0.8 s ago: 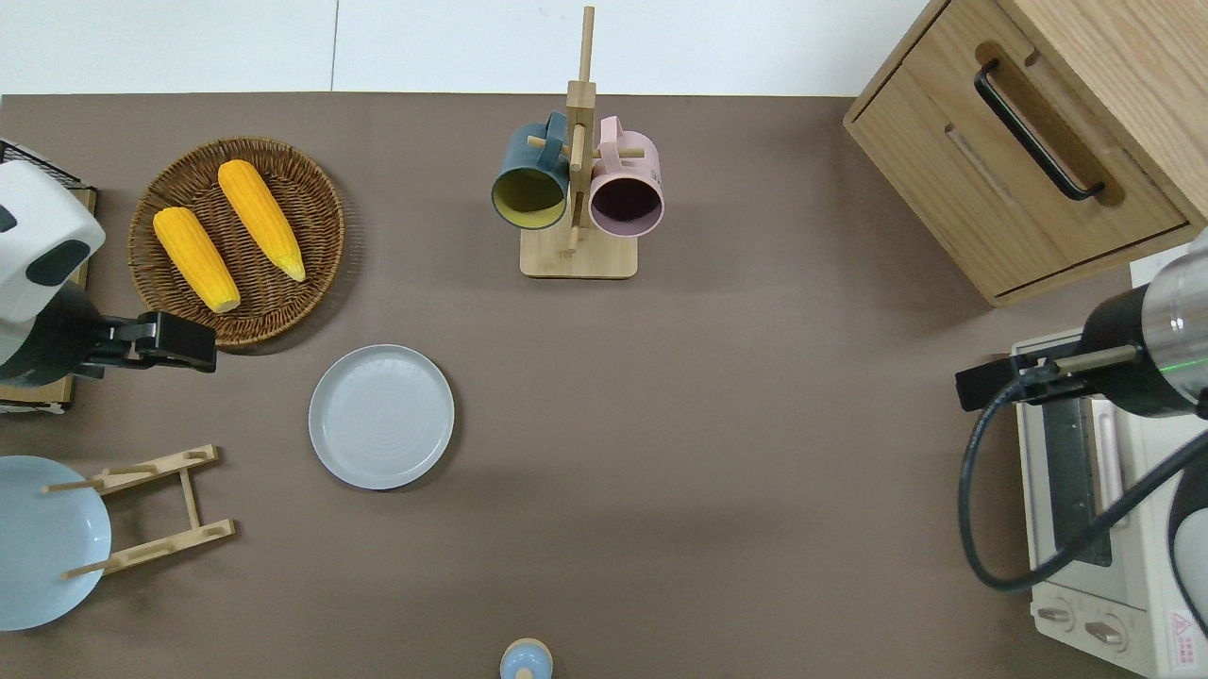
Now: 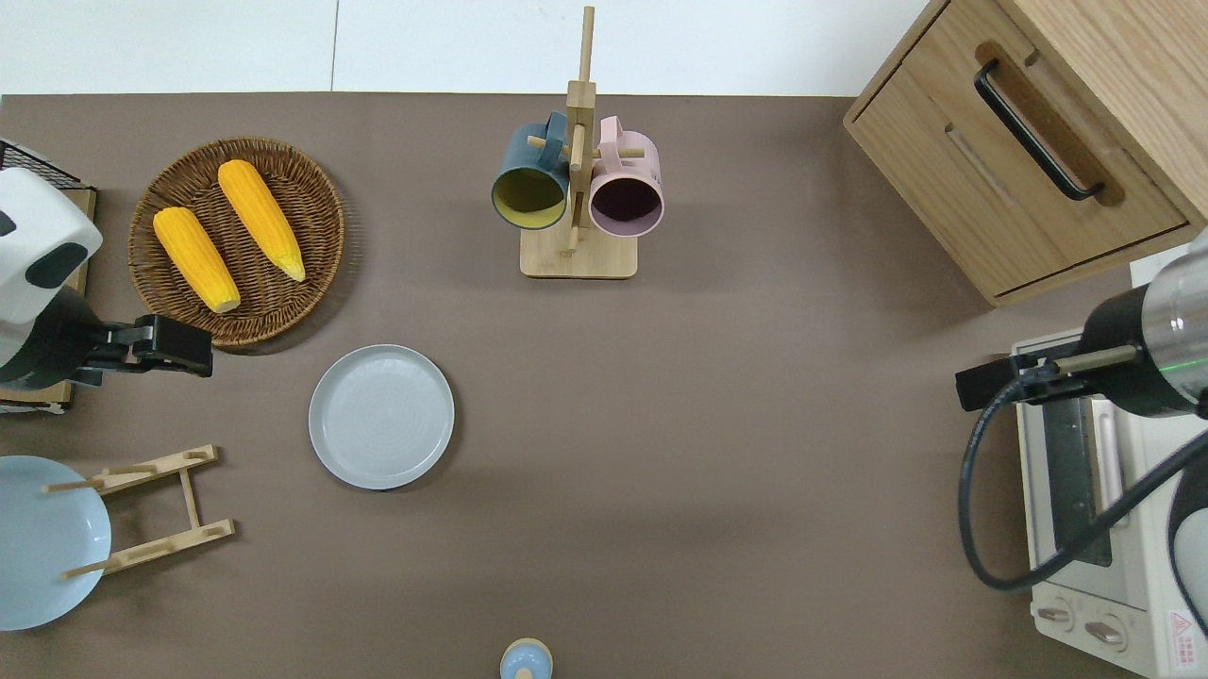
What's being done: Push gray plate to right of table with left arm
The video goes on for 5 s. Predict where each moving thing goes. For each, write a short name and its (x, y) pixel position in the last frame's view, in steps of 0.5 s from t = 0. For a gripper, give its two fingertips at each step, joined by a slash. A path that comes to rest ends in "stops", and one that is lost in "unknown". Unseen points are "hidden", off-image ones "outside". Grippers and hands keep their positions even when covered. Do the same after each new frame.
robot's left gripper: (207, 367)/(104, 377) (236, 370)/(140, 384) (276, 390)/(192, 404) (298, 406)/(224, 422) (329, 418)/(263, 435) (333, 418)/(269, 435) (326, 422)/(288, 432) (310, 424)/(305, 425) (310, 424)/(307, 425) (312, 423)/(309, 423) (330, 419)/(327, 419)

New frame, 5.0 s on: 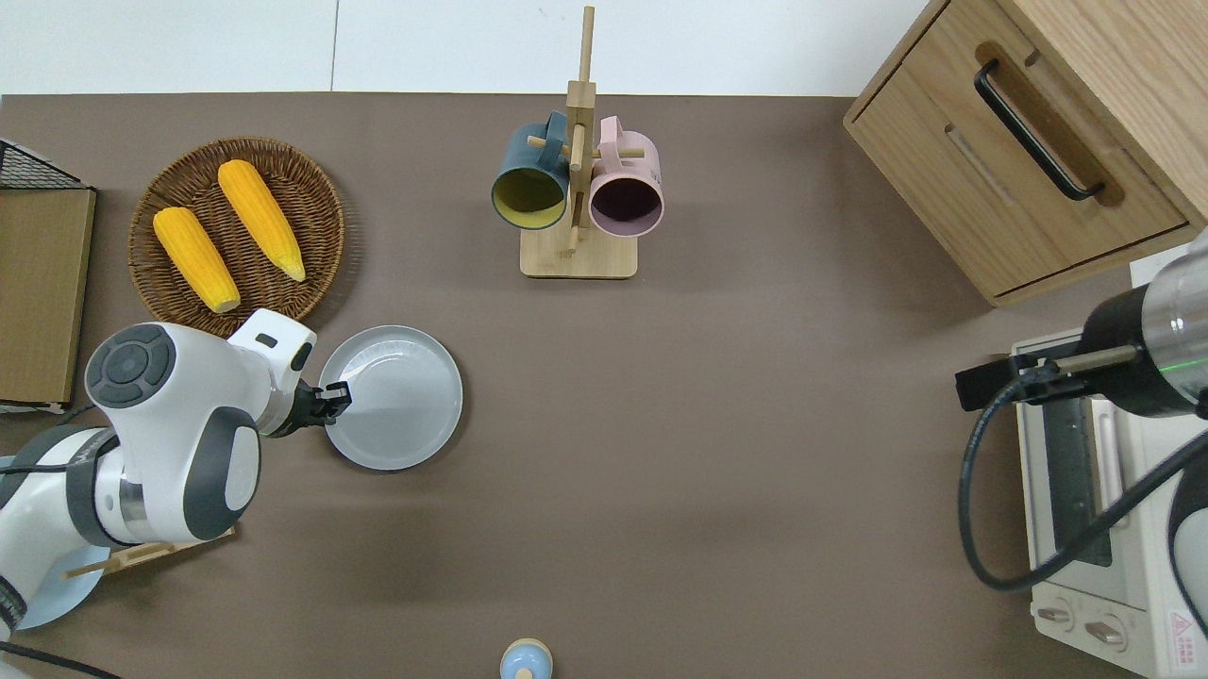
gray plate: (391, 398) (460, 396) (532, 397) (613, 415) (676, 443) (708, 463) (714, 465) stops
robot's left gripper: (330, 419)/(327, 419) (391, 422)/(388, 423) (480, 427)/(478, 428) (564, 450)/(562, 451) (624, 480)/(622, 481) (659, 502)/(657, 504) (672, 499)/(648, 513) (680, 488)/(617, 515) (576, 428)/(500, 456) (394, 363)/(298, 385) (270, 356)/(169, 368)

